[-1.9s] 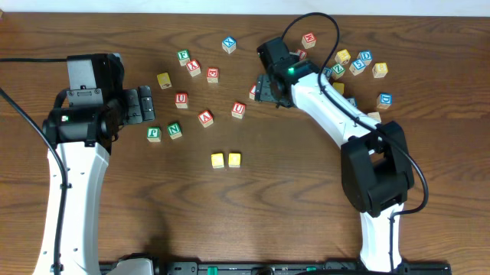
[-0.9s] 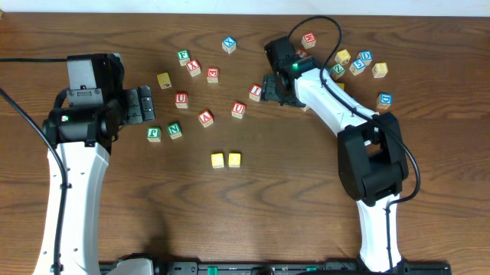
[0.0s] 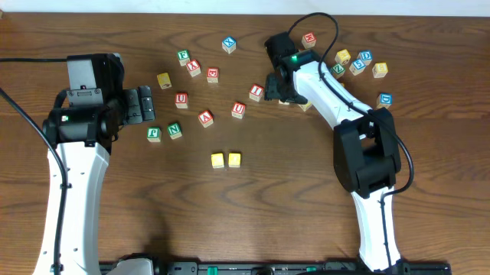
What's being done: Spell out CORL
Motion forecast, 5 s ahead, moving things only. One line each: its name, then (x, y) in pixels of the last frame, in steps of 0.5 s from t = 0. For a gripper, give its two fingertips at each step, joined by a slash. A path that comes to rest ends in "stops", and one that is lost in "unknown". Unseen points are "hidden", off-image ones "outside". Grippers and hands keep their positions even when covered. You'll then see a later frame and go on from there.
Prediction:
robot's right gripper: (274, 93)/(296, 96) (276, 94)/(295, 98) (278, 94)/(296, 99) (278, 94)/(296, 99) (278, 98)/(296, 102) (277, 94)/(294, 98) (282, 95)/(291, 97) (285, 98)/(291, 99) (283, 89)/(290, 89) (278, 104)/(286, 104) (264, 151)/(272, 152)

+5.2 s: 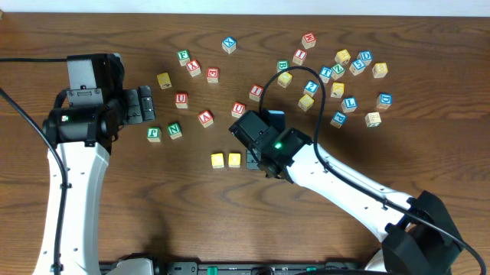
robot's right gripper: (262, 154)/(269, 154) (264, 157)/(272, 158) (261, 157)/(268, 158) (254, 162)/(261, 163) (253, 161)/(260, 161) (251, 158)/(258, 159) (250, 159)/(259, 159) (249, 158)/(260, 159) (250, 159)/(262, 160) (249, 157)/(264, 157) (247, 124)/(274, 121)

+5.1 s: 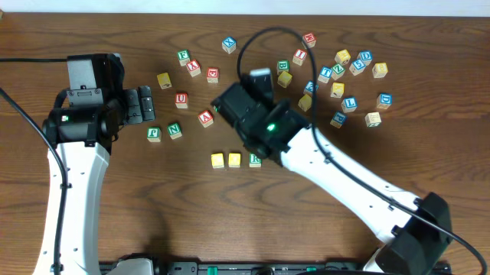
robot's right gripper: (251, 109)/(281, 105) (323, 67)/(368, 65) (357, 69)/(400, 70) (347, 81)/(387, 82) (340, 107)/(372, 108) (338, 86)/(371, 87) (342, 103)/(371, 105) (338, 102)/(364, 104) (335, 103)/(359, 103) (339, 106)/(358, 105) (342, 104)/(358, 104)

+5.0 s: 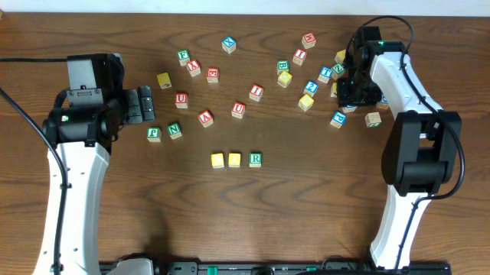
robot's right gripper: (342, 104)/(358, 104) (341, 105)/(357, 105) (341, 108)/(358, 107) (340, 111)/(357, 110) (342, 107)/(354, 107) (344, 107)/(352, 107) (344, 106)/(352, 106) (349, 95)/(356, 94) (343, 86)/(350, 86) (308, 115)/(315, 115) (272, 152)/(279, 151)

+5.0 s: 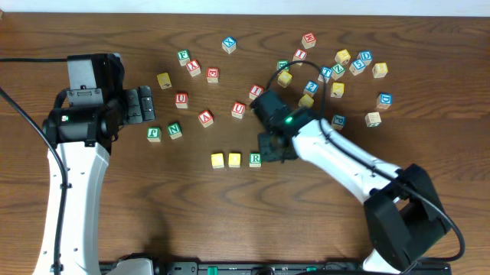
robot's right gripper: (272, 152)/(279, 151) (268, 155)/(275, 154) (275, 161)/(282, 161) (274, 164)/(281, 163) (267, 164)/(275, 164) (267, 164)/(276, 163) (267, 165)/(276, 164) (266, 164)/(279, 163) (265, 163)/(280, 163) (266, 164)/(280, 164) (263, 155)/(277, 154)

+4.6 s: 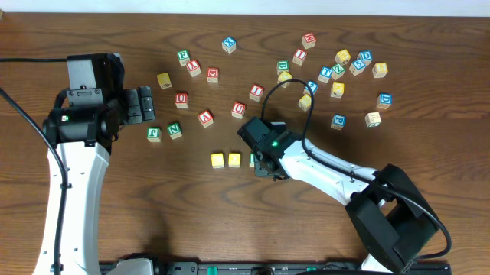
robot's right gripper: (267, 165)/(281, 164) (263, 152)/(277, 151) (288, 144)/(298, 144) (297, 154)/(297, 154) (289, 162)/(289, 162) (281, 163)/(281, 163) (278, 160)/(278, 160) (276, 160)/(276, 160) (272, 158)/(272, 158) (270, 157)/(270, 157) (298, 147)/(298, 147)

